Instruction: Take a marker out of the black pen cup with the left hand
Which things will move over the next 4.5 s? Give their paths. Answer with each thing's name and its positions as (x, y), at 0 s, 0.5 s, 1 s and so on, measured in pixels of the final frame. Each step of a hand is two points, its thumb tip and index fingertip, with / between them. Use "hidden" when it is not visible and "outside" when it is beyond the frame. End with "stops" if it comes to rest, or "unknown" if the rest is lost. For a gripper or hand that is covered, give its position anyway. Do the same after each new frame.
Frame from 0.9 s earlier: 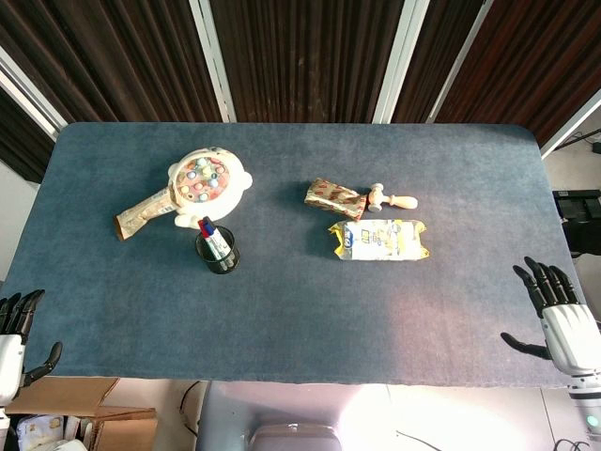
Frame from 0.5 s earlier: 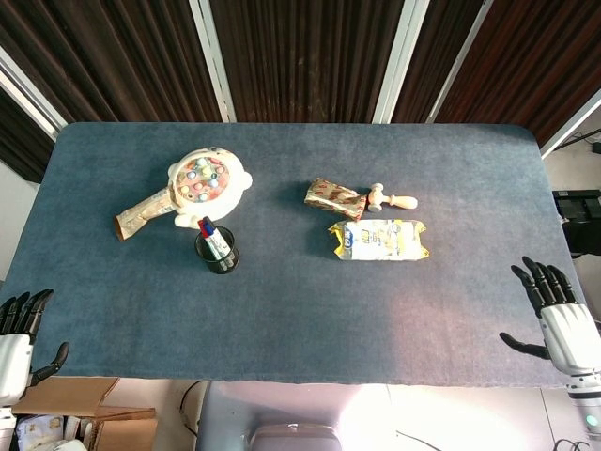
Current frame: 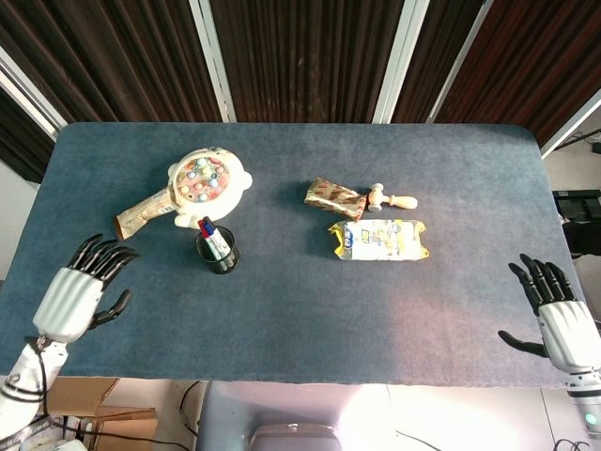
blue-capped white marker: (218, 241) (218, 241) (218, 241) (218, 241) (217, 241) (210, 229) (214, 229) (249, 246) hidden hidden
black mesh pen cup: (218, 250) (218, 250) (218, 250) (218, 250) (218, 250) (222, 233) stops
left robot hand: (129, 291)/(140, 255) (206, 247)/(222, 221) (216, 234)/(235, 216) (210, 231)/(229, 221) (206, 232)/(222, 224) (208, 237)/(221, 225) (211, 240)/(218, 229) (244, 258)/(253, 246) (265, 267)/(284, 246) (264, 275)/(285, 226)

